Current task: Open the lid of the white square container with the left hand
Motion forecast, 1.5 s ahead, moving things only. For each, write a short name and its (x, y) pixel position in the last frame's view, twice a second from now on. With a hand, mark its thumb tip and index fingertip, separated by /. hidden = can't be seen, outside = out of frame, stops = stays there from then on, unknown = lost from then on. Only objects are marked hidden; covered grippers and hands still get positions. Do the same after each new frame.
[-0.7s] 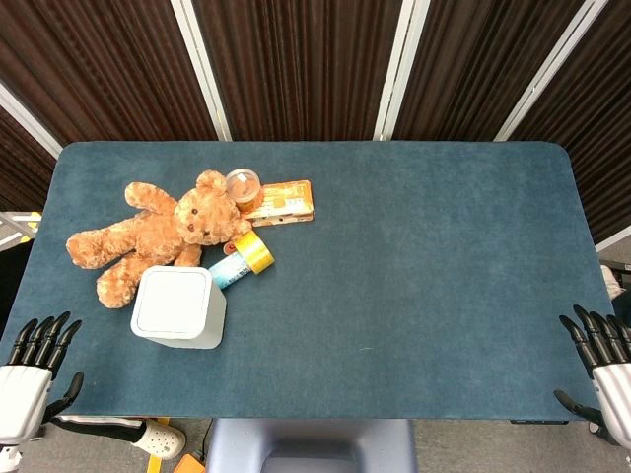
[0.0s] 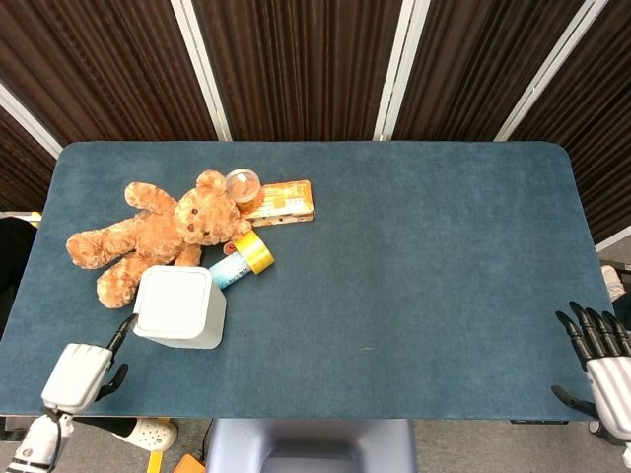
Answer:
left hand: (125, 365)/(136, 315) (131, 364)/(141, 314) (131, 358)/(139, 308) (100, 376)/(105, 325)

